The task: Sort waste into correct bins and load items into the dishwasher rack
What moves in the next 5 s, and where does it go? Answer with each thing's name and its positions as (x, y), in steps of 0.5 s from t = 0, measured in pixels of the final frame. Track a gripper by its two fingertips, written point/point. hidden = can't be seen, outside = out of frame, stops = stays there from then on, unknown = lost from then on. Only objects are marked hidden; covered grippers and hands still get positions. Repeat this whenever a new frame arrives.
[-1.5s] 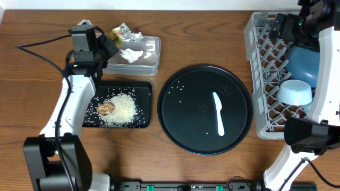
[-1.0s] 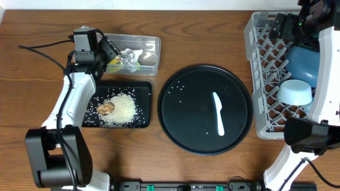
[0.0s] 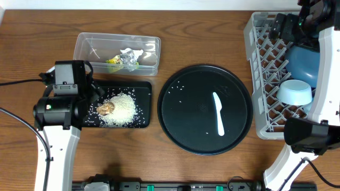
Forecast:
pale plastic knife: (218, 114) (218, 114) (218, 114) (218, 114) (218, 114) (218, 114) (218, 114) (219, 114) (219, 114) (219, 107) (240, 80)
right gripper: (271, 36)/(291, 40) (247, 44)/(270, 47) (224, 52)/(249, 54) (215, 70)/(240, 70) (211, 89)/(234, 88) (206, 109)/(228, 106) (209, 112)/(225, 109) (213, 111)/(223, 110) (217, 111)/(220, 110) (217, 105)/(220, 104) (238, 78)/(242, 78)

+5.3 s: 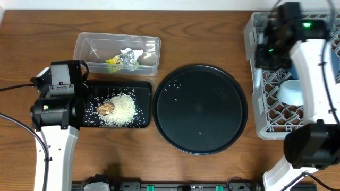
pale plastic knife: (259, 60) (265, 57) (272, 55) (275, 55) stops
right gripper: (258, 58)/(261, 59) (264, 56)/(267, 56) (270, 53)/(273, 53) (265, 50)/(281, 51) (239, 55)/(264, 55) (238, 96)/(260, 96) (242, 123)/(263, 124) (238, 119)/(259, 121) (233, 114)/(255, 116) (231, 113)/(256, 113) (237, 111)/(263, 111)

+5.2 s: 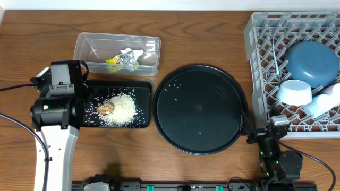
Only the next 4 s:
left gripper: (65, 83)/(89, 99) (65, 83)/(89, 99) (65, 83)/(89, 99) (74, 92)/(99, 97) (84, 100)/(110, 97) (86, 105)/(113, 104) stops

